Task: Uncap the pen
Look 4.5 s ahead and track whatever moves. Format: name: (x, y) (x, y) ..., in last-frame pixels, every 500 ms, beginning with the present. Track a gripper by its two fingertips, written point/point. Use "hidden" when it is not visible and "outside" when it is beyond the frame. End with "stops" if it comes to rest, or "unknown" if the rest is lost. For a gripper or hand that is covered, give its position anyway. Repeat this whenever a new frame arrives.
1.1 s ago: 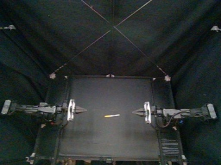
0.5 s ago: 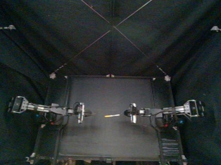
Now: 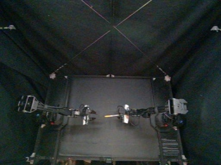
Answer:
white pen body: (113, 116) (113, 116) (111, 115) (110, 115) (109, 115) (110, 115) (114, 115) (117, 115) stops
orange pen cap: (107, 116) (107, 116) (106, 116) (104, 115) (103, 115) (103, 115) (100, 115) (98, 115) stops
robot's left gripper: (97, 114)/(96, 121) (98, 113)/(97, 121) (103, 113)/(102, 121) (104, 111)/(104, 119) (104, 112)/(104, 120) (104, 114)/(103, 118) (100, 114)/(100, 118) (98, 114)/(98, 118) stops
robot's right gripper: (120, 120)/(121, 113) (120, 120)/(121, 115) (118, 117)/(118, 114) (117, 119)/(117, 116) (117, 119)/(117, 116) (117, 119)/(117, 116) (122, 119)/(122, 116) (124, 119)/(124, 116) stops

